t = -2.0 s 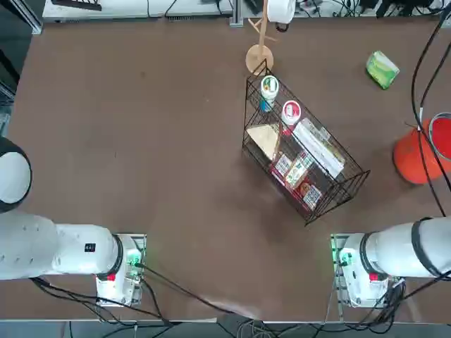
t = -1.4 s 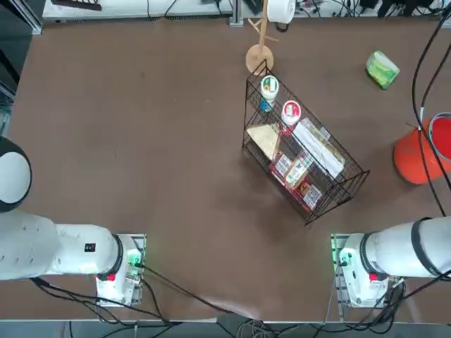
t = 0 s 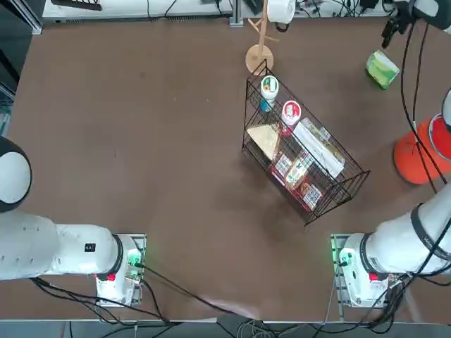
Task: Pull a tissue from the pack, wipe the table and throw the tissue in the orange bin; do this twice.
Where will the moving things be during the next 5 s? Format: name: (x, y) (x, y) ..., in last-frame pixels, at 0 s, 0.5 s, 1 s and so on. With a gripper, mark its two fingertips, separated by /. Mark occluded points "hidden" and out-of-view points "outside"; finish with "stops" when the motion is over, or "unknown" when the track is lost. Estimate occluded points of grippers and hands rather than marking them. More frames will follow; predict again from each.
white tissue: (385, 64) (385, 64) (385, 64) (385, 64) (385, 64) (385, 63) (388, 57) (393, 48) (389, 39) (373, 55) (350, 80)
right gripper: (384, 48)/(385, 34) (383, 63)/(385, 48) (385, 71)/(388, 56) (383, 71)/(386, 58) (384, 69)/(386, 60) (385, 65)/(386, 63) (388, 58)/(388, 55) (397, 40)/(397, 38) (388, 38)/(389, 36) (373, 42)/(373, 40) (351, 68)/(351, 66)

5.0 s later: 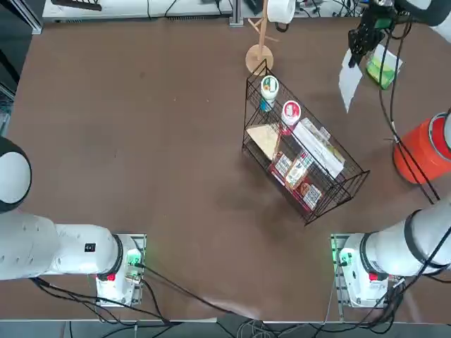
white tissue: (350, 80) (338, 103) (328, 113) (320, 119) (320, 124) (322, 129) (323, 132) (325, 134) (325, 134) (324, 131) (321, 128)
right gripper: (351, 68)/(351, 66) (341, 89)/(340, 87) (329, 97)/(327, 95) (324, 106)/(322, 104) (325, 114)/(322, 112) (324, 122)/(322, 121) (326, 125)/(323, 124) (327, 129)/(325, 127) (325, 129)/(323, 128) (322, 127)/(320, 126) (318, 125)/(316, 124)

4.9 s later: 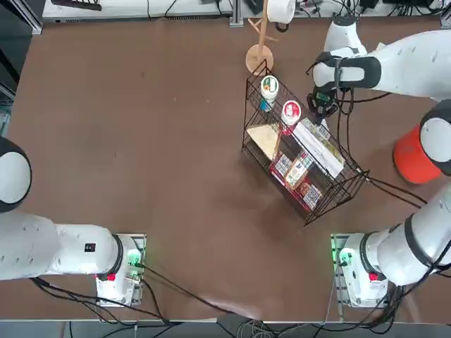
white tissue: (322, 129) (319, 127) (315, 125) (311, 124) (309, 124) (313, 125) (318, 128) (321, 130) (323, 133) (325, 136) (325, 138)
right gripper: (319, 125)/(316, 124) (315, 124)/(313, 123) (311, 123)/(309, 122) (308, 122)/(306, 120) (306, 122)/(304, 120) (311, 124)/(309, 123) (318, 127)/(316, 126) (322, 130)/(320, 129) (325, 133)/(322, 132) (326, 137)/(324, 136) (326, 138)/(324, 138)

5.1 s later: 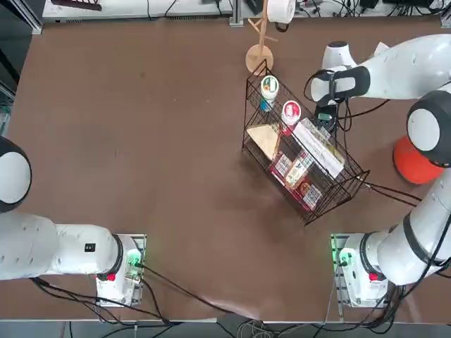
white tissue: (325, 138) (324, 137) (320, 132) (320, 134) (322, 136) (325, 139) (327, 139) (328, 137) (331, 130) (340, 126) (353, 123)
right gripper: (326, 139)/(323, 138) (323, 137)/(321, 136) (319, 131)/(316, 130) (319, 133)/(317, 132) (323, 137)/(321, 136) (327, 140)/(325, 140) (330, 142)/(328, 141) (333, 139)/(331, 139) (338, 126)/(336, 125) (348, 115)/(346, 115) (365, 108)/(363, 107)

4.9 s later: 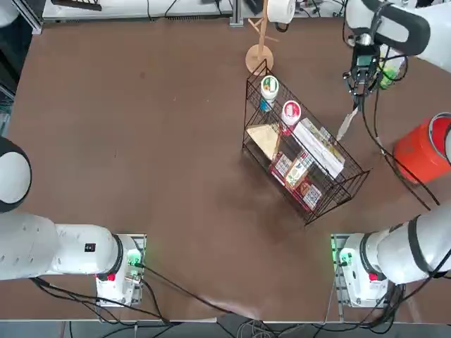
white tissue: (347, 124) (372, 121) (409, 120) hidden (450, 132) (445, 131) (445, 131) (445, 131) hidden hidden hidden
right gripper: (358, 109)/(356, 108) (386, 105)/(384, 105) (425, 102)/(423, 101) outside outside outside (450, 108)/(447, 103) (447, 103)/(444, 95) (441, 91)/(438, 80) (435, 80)/(432, 65) (419, 68)/(416, 55)

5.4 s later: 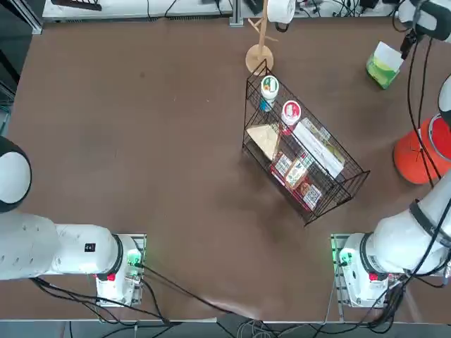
white tissue: (389, 56) (389, 56) (389, 57) (389, 57) (389, 58) (390, 57) (390, 54) (386, 50) (378, 55) (353, 83) (342, 95)
right gripper: (404, 60)/(402, 48) (388, 61)/(390, 48) (388, 62)/(389, 51) (388, 62)/(389, 54) (388, 63)/(389, 58) (391, 61)/(391, 58) (391, 60)/(391, 57) (386, 56)/(386, 54) (376, 58)/(376, 56) (352, 79)/(351, 76) (341, 89)/(340, 87)

